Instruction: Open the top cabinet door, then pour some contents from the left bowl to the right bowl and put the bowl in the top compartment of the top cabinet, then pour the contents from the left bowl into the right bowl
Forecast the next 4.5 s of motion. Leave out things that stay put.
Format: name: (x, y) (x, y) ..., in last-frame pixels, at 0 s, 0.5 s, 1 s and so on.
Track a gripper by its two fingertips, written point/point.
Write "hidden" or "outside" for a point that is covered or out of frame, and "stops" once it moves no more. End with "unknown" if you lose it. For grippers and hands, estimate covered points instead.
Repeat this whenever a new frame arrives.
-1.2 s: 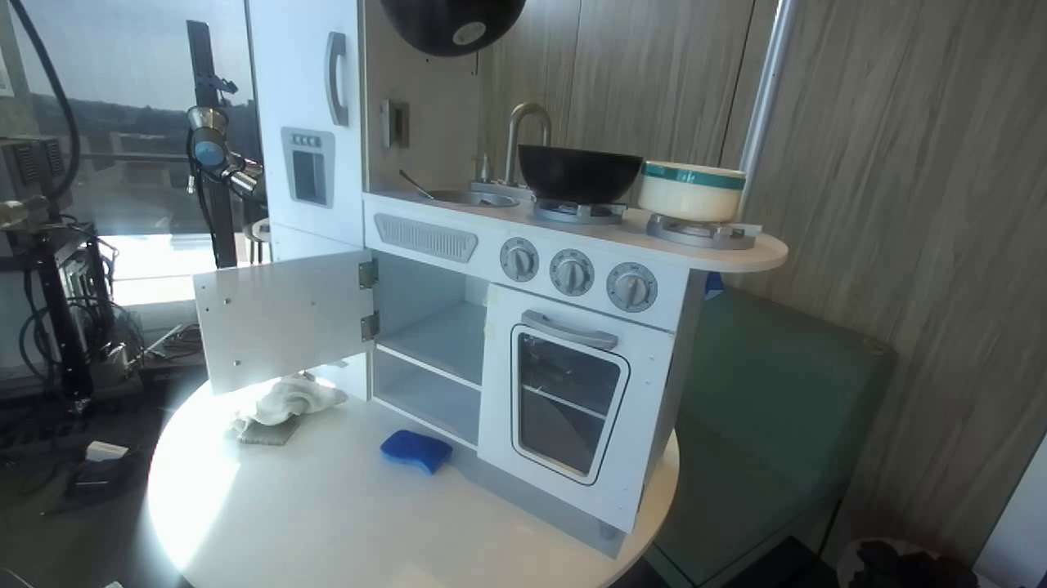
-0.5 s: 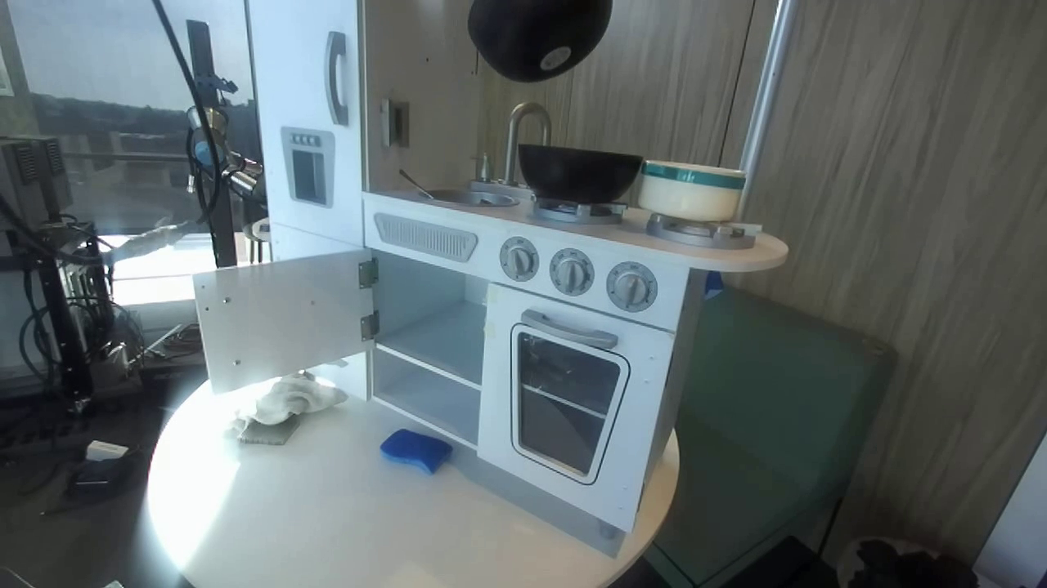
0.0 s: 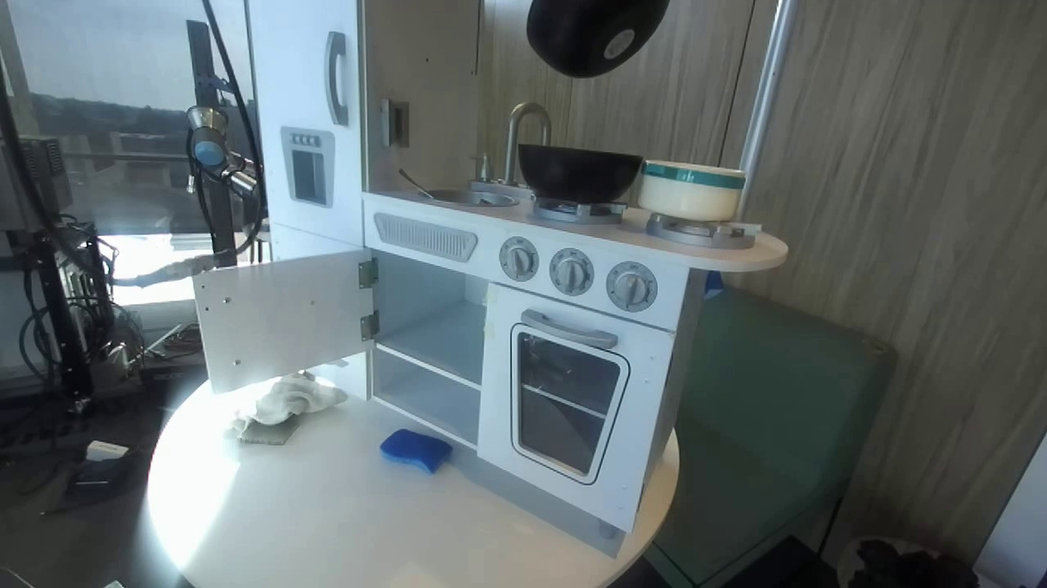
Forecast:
black bowl: (597, 23) (619, 18) (627, 26) (635, 35) (637, 43) (634, 49) (616, 62) (636, 49) (657, 37) (676, 26)
orange fruit: hidden hidden hidden hidden hidden hidden hidden (605, 80) (591, 108) (572, 143)
gripper: outside outside outside outside outside outside outside/(637, 1) outside outside outside

